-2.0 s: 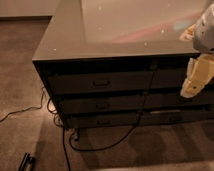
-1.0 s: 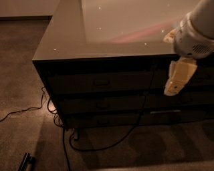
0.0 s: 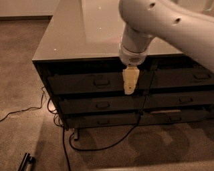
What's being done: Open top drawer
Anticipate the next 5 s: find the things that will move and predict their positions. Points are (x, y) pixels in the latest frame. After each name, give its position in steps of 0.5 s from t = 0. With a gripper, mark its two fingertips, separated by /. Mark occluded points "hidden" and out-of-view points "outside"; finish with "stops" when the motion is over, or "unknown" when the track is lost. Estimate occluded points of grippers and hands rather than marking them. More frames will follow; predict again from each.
robot gripper: (129, 93)/(126, 49) (125, 93)/(122, 51) (125, 93)/(121, 51) (127, 98)/(125, 58) (128, 105)/(125, 69) (127, 105)/(125, 70) (124, 105)/(122, 70) (119, 101)/(116, 68) (116, 100)/(115, 67) (118, 98)/(117, 66) (119, 96)/(119, 65)

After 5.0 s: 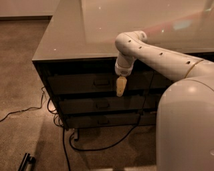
grey top drawer: (101, 82) (101, 82) (101, 82) (101, 82) (101, 82) (101, 83) (101, 83) (101, 85) (101, 87) (101, 88) (101, 89)
green chip bag: hidden hidden hidden hidden hidden hidden (97, 63) (97, 66) (97, 69) (97, 70) (98, 72)
robot gripper: (119, 96)/(119, 65) (119, 95)/(119, 65) (118, 96)/(117, 65) (118, 97)/(118, 67) (119, 98)/(118, 70) (119, 91)/(118, 74) (119, 85)/(118, 79) (119, 86)/(118, 80) (119, 87)/(118, 80) (120, 93)/(119, 75) (121, 99)/(119, 69)

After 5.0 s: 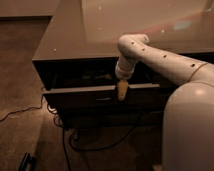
grey top drawer: (101, 89) (101, 89) (101, 89) (102, 94) (102, 99) stops
green chip bag: (98, 72) (98, 72) (98, 72) (98, 78) (99, 83) stops
robot gripper: (121, 99)/(119, 69) (124, 106)/(121, 75) (129, 112)/(124, 82) (130, 111)/(127, 93) (131, 109)/(129, 103) (131, 109)/(129, 103) (131, 109)/(129, 103) (133, 113)/(128, 93) (134, 120)/(126, 85) (131, 114)/(123, 80) (127, 103)/(120, 74)

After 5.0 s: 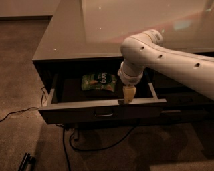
grey top drawer: (102, 97) (102, 97) (102, 97) (102, 97) (102, 97) (103, 100) (103, 103) (103, 106) (103, 109) (104, 111) (104, 112)
green chip bag: (99, 81) (99, 81) (99, 81) (99, 81) (99, 81) (99, 84) (99, 88) (99, 92) (100, 95) (100, 98) (100, 99)
robot gripper: (127, 103)/(120, 74) (126, 91)/(123, 80) (127, 89)/(125, 85) (128, 92)/(126, 89) (129, 97)/(128, 94) (132, 103)/(130, 100) (134, 108)/(132, 104) (136, 112)/(134, 109) (137, 117)/(135, 113) (139, 121)/(136, 117) (139, 122)/(136, 119)

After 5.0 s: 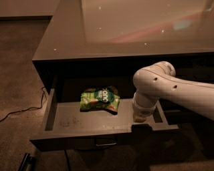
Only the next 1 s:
grey top drawer: (104, 112) (104, 115) (105, 125)
green chip bag: (100, 99) (100, 103) (101, 114)
robot gripper: (139, 122)/(136, 119) (139, 126)/(136, 113) (140, 139)/(135, 97)

